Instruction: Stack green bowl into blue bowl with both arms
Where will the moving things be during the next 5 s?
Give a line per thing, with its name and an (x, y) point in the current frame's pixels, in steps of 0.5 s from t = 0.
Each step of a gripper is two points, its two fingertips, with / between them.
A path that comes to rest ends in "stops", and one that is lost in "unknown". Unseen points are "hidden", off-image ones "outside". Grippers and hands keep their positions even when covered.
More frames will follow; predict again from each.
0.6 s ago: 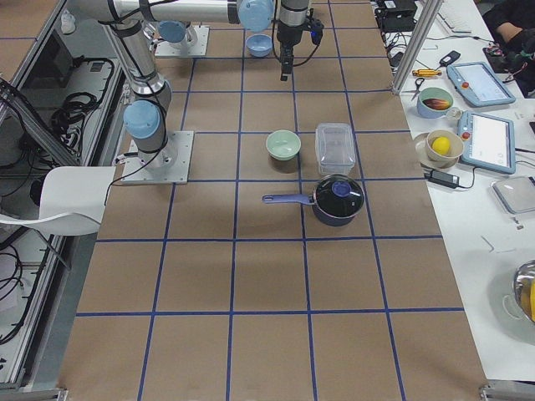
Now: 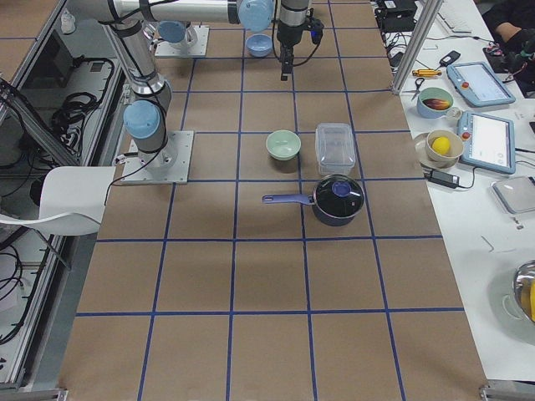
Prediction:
green bowl: (283, 145) (283, 145) (283, 145) (283, 145) (283, 145) (283, 145) (287, 141) (292, 134) (298, 122) (305, 97) (307, 85)
blue bowl: (259, 45) (259, 45) (259, 45) (261, 45) (265, 44) (278, 51) hidden hidden hidden hidden hidden
left gripper: outside outside outside (260, 50)/(260, 46) (265, 53)/(265, 48) (279, 60)/(279, 56) (290, 69)/(290, 65) (295, 79)/(295, 75) (298, 85)/(298, 80) (295, 79)/(295, 75) (294, 75)/(294, 71)
right gripper: (284, 81)/(284, 76) (288, 101)/(289, 96) (293, 121)/(294, 116) (294, 140)/(296, 134) (292, 156)/(293, 150) (287, 162)/(288, 157) (288, 159)/(289, 155) (294, 152)/(295, 148) (300, 139)/(301, 136) (305, 113)/(306, 110) (306, 99)/(307, 95)

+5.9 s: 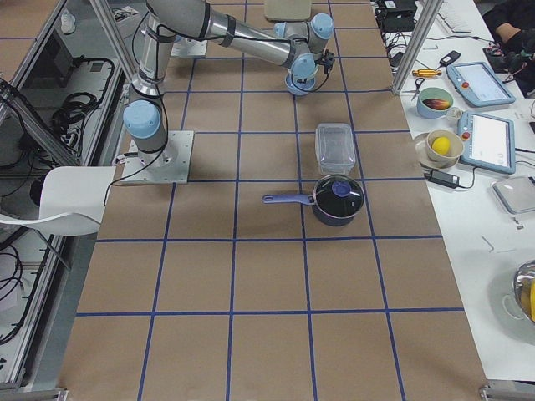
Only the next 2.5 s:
right gripper: (304, 89)/(305, 85) (305, 89)/(306, 86) (305, 90)/(306, 86) (304, 90)/(306, 85) (296, 85)/(297, 80) (288, 80)/(289, 75)

